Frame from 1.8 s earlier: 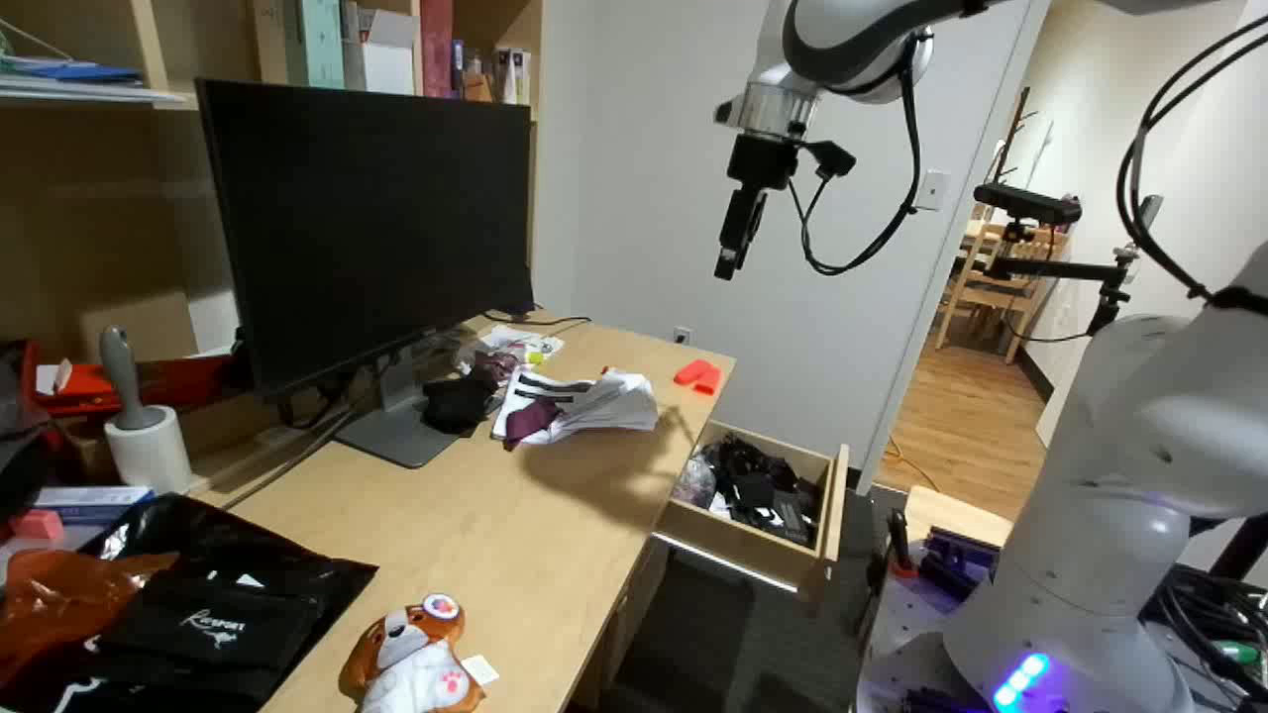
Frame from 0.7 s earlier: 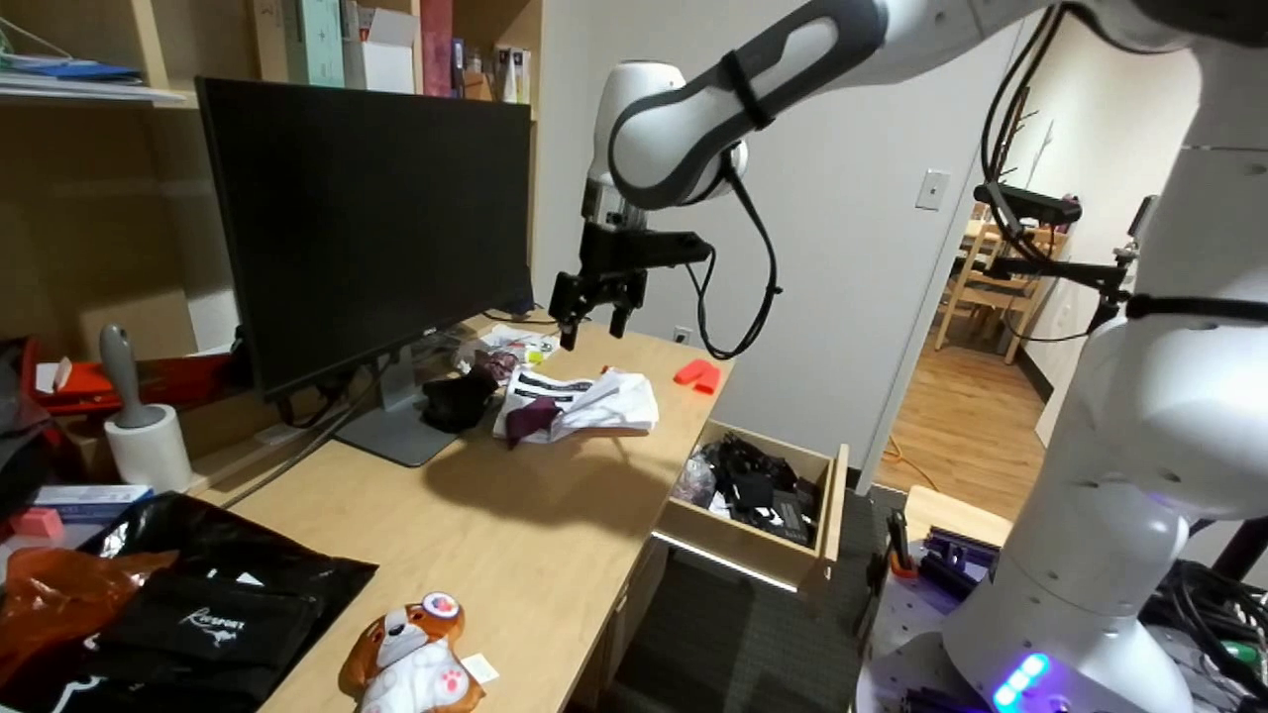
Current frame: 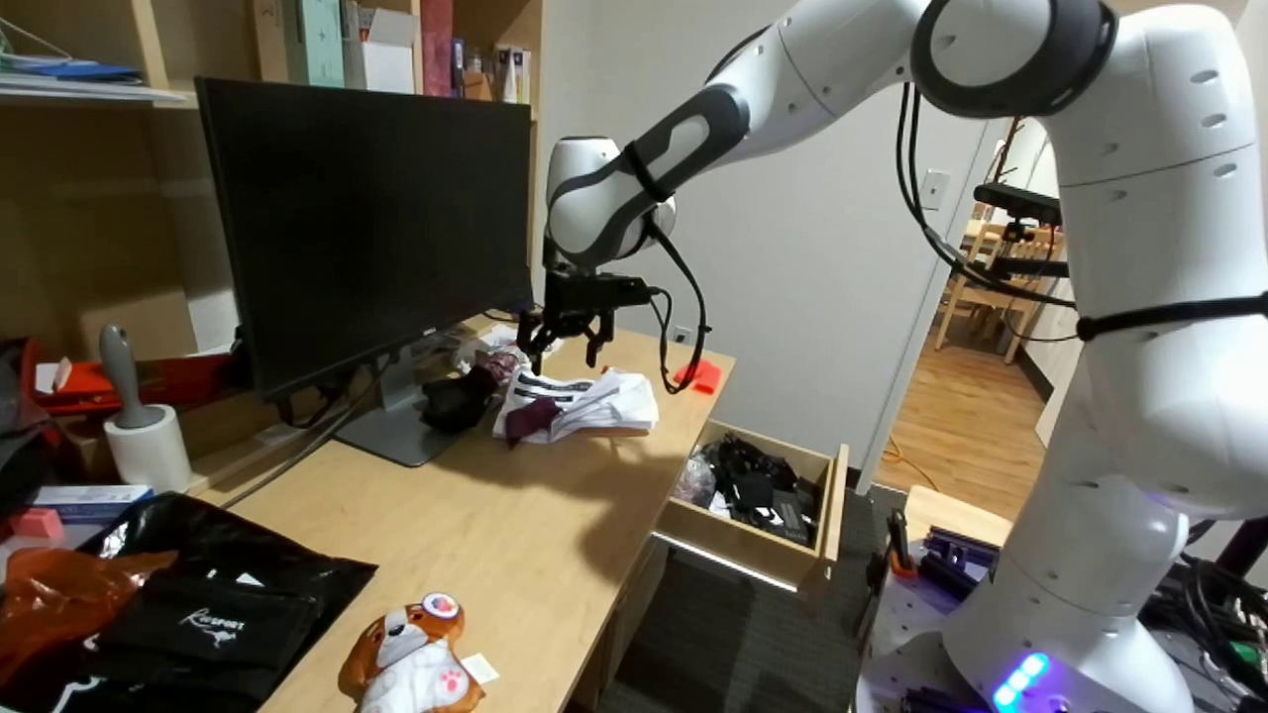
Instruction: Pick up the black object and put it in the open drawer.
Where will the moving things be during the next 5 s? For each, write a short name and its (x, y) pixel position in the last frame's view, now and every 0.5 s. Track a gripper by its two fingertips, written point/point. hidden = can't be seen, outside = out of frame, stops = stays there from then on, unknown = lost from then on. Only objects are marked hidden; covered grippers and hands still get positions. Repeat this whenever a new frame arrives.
black cloth bundle: (458, 402) (458, 402) (458, 402) (455, 402) (454, 403) (455, 404) (467, 406) (496, 390) (582, 376) (682, 388) (732, 411)
gripper: (590, 366)/(540, 373) (560, 387)/(505, 385) (519, 421)/(471, 405) (488, 413)/(449, 385) (482, 409)/(451, 386) (470, 406)/(458, 397) (480, 406)/(475, 403) (508, 386)/(502, 384) (592, 366)/(585, 366) (699, 381)/(693, 381) (745, 407)/(741, 406)

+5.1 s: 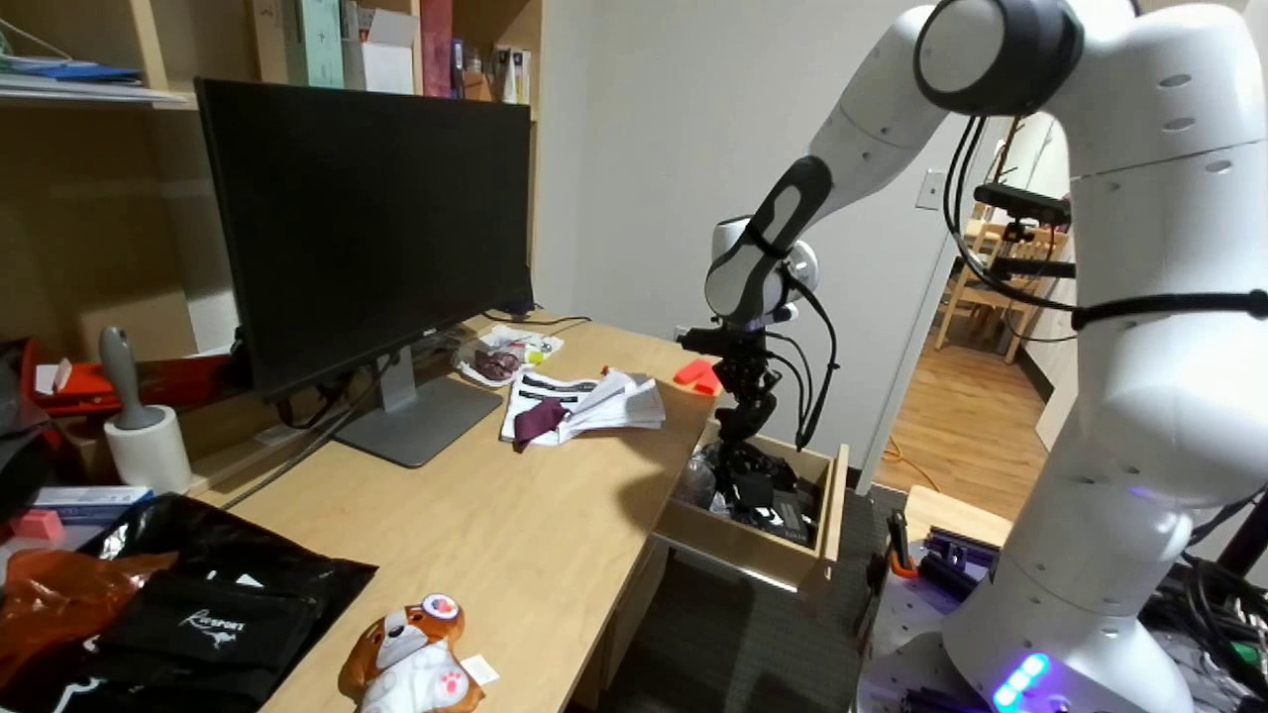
black cloth bundle: (743, 418) (733, 429) (723, 441) (719, 449) (750, 471) (768, 473) (761, 493) stops
gripper: (752, 414)/(747, 413) (728, 427)/(724, 426) (728, 427)/(724, 425) (725, 432)/(721, 430) (768, 455)/(762, 454) (780, 453)/(775, 452) (758, 437)/(733, 431) (731, 410)/(686, 397) (659, 353)/(605, 339) (659, 360)/(605, 351) (643, 369)/(585, 370)

